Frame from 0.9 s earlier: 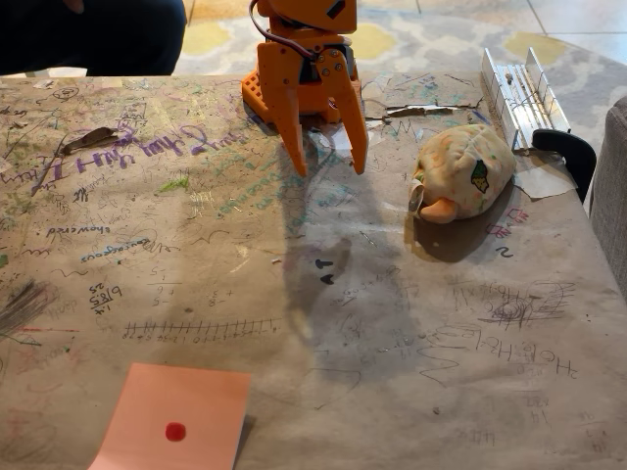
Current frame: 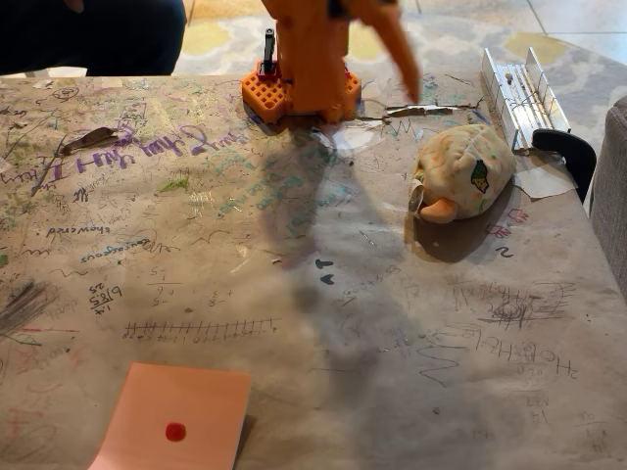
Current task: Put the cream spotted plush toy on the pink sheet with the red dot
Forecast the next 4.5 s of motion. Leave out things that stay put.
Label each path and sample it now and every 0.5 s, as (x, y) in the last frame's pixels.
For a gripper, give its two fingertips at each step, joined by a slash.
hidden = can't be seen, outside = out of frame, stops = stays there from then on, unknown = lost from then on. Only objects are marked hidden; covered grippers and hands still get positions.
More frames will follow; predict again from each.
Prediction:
cream spotted plush toy: (463, 173) (463, 173) (460, 173) (449, 171) (424, 165) (354, 66) hidden (122, 181) (138, 304) (159, 467)
orange robot gripper: (330, 121)/(415, 103) (460, 116)/(570, 91) (428, 180)/(555, 160) (387, 176)/(497, 166) (392, 174)/(454, 162) outside outside (115, 147)/(132, 106) (195, 149)/(244, 106) (303, 153)/(392, 106)

